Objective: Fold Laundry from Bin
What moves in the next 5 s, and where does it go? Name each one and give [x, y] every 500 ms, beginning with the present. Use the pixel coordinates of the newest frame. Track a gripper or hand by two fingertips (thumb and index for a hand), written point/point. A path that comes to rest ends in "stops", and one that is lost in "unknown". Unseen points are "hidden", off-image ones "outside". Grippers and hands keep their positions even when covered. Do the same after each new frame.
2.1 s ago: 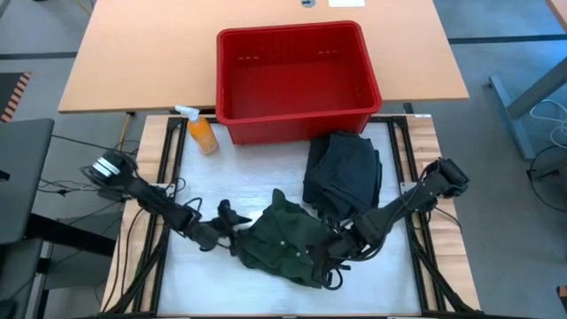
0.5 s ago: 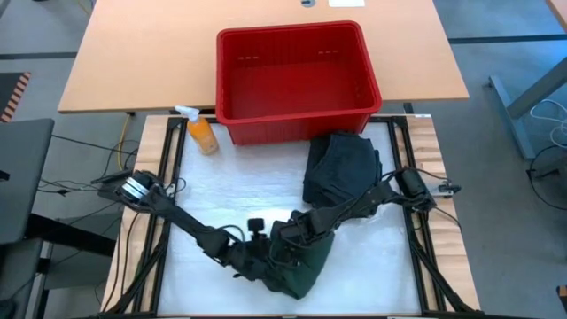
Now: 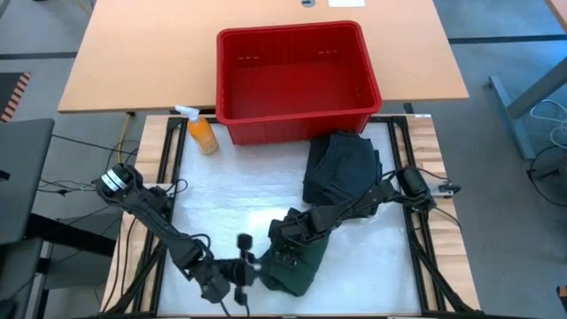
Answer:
green buttoned garment: [294, 255] [292, 254] [292, 255] [291, 256] [290, 257] [289, 258] [289, 258] [289, 258] [288, 257] [286, 253] [313, 209]
left gripper: [267, 268]/[263, 277] [282, 261]/[280, 268] [285, 269]/[283, 276] [279, 266]/[276, 277] [272, 260]/[269, 274] [261, 244]/[261, 256] [254, 232]/[257, 242] [260, 239]/[263, 248] [278, 253]/[270, 262] [285, 251]/[281, 258] [304, 206]/[301, 213]
right gripper: [274, 245]/[279, 250] [273, 240]/[279, 246] [289, 246]/[299, 254] [289, 240]/[299, 249] [293, 237]/[300, 247] [312, 246]/[309, 255] [326, 252]/[315, 261] [326, 263]/[317, 268] [312, 263]/[307, 269] [299, 258]/[298, 264] [323, 217]/[322, 223]

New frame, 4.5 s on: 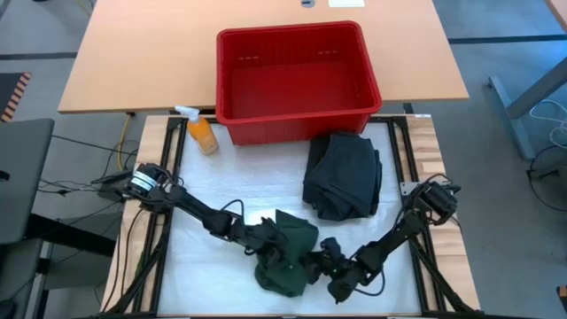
green buttoned garment: [286, 253] [313, 209] [337, 172] [345, 165] [348, 163] [348, 164] [346, 164] [345, 166] [341, 168] [325, 180] [298, 200]
dark navy folded clothes: [342, 176] [342, 176] [342, 176] [342, 176] [342, 176] [342, 176] [342, 176] [342, 177] [340, 179] [326, 190] [302, 208]
left gripper: [285, 251]/[281, 258] [304, 206]/[301, 213] [321, 169]/[320, 176] [334, 163]/[331, 169] [338, 160]/[335, 166] [338, 159]/[333, 166] [332, 151]/[327, 160] [325, 157]/[321, 169] [320, 173]/[319, 186] [311, 178]/[311, 185] [286, 180]/[286, 186]
right gripper: [299, 258]/[298, 264] [323, 217]/[322, 223] [344, 182]/[344, 188] [353, 170]/[353, 178] [363, 157]/[365, 174] [361, 148]/[360, 174] [348, 147]/[344, 175] [345, 154]/[341, 177] [342, 163]/[339, 181] [325, 178]/[324, 189] [300, 198]/[300, 210]

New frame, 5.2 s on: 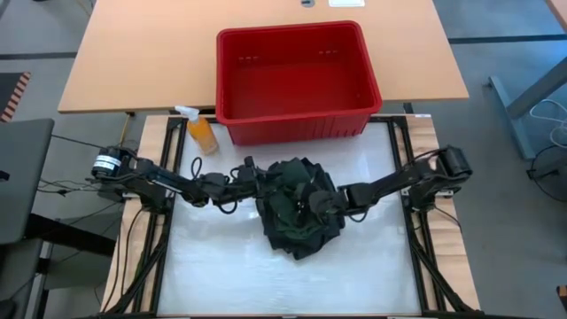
left gripper: [283, 180]/[283, 186] [281, 170]/[280, 184] [280, 169]/[277, 186] [276, 170]/[275, 187] [267, 154]/[265, 178] [257, 174]/[255, 184] [261, 186]/[259, 195] [265, 198]/[262, 206] [269, 207]/[267, 214] [276, 203]/[276, 210] [280, 198]/[279, 205]
right gripper: [295, 194]/[297, 210] [299, 199]/[307, 213] [301, 204]/[312, 217] [300, 207]/[310, 222] [315, 195]/[318, 214] [324, 178]/[325, 191] [330, 183]/[331, 192] [335, 189]/[336, 194] [337, 194]/[338, 197] [325, 199]/[326, 206] [320, 205]/[321, 211]

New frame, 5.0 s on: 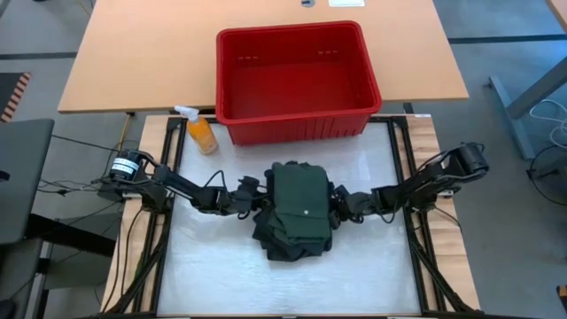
green buttoned garment: [299, 203] [298, 184] [296, 166] [296, 137] [300, 70] [304, 21] [302, 46] [298, 68] [294, 71] [290, 75] [288, 76]
dark navy folded clothes: [295, 213] [293, 194] [292, 175] [291, 147] [294, 84] [297, 39] [299, 63] [297, 78] [295, 81] stops
left gripper: [280, 198]/[279, 205] [275, 182]/[275, 188] [270, 165]/[270, 172] [267, 139]/[268, 146] [273, 79]/[274, 86] [279, 36]/[279, 42] [282, 57]/[281, 63] [282, 68]/[278, 75] [288, 70]/[283, 80] [295, 73]/[288, 84] [286, 73]/[280, 85]
right gripper: [320, 205]/[321, 211] [320, 184]/[321, 190] [320, 163]/[321, 170] [320, 135]/[321, 142] [322, 78]/[323, 85] [321, 38]/[322, 44] [314, 59]/[316, 66] [312, 72]/[315, 78] [311, 71]/[315, 78] [309, 70]/[314, 78] [296, 67]/[302, 76]
hand on the left: outside outside outside outside outside [280, 275]/[269, 268] [279, 255]/[268, 250] [269, 264]/[256, 258] [271, 276]/[259, 268] [273, 287]/[261, 277] [258, 295]/[247, 286]
hand on the right: outside outside outside outside outside [335, 271]/[348, 263] [333, 260]/[345, 253] [336, 263]/[346, 256] [336, 264]/[347, 257] [336, 264]/[347, 257] [318, 269]/[330, 262]

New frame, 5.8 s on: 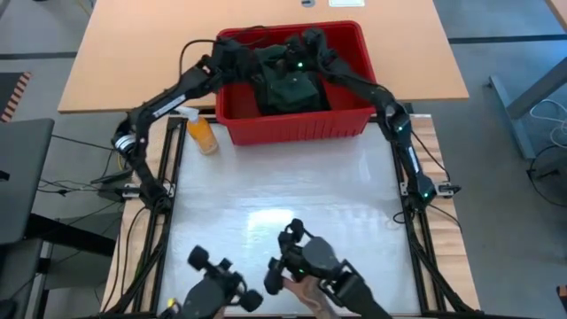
left gripper: [268, 71]/[262, 85] [256, 98]/[251, 109] [248, 116]/[244, 122] [243, 133]/[240, 136] [238, 156]/[236, 159] [233, 179]/[232, 181] [228, 184]/[227, 187] [226, 178]/[226, 180] stops
right gripper: [271, 62]/[278, 74] [269, 74]/[274, 82] [273, 56]/[278, 63] [289, 71]/[292, 78] [308, 120]/[310, 126] [327, 168]/[328, 174] [340, 164]/[339, 170] stops
hand on the right: [283, 280]/[297, 271] [277, 274]/[289, 268] [294, 299]/[306, 292] outside outside outside outside outside outside outside outside

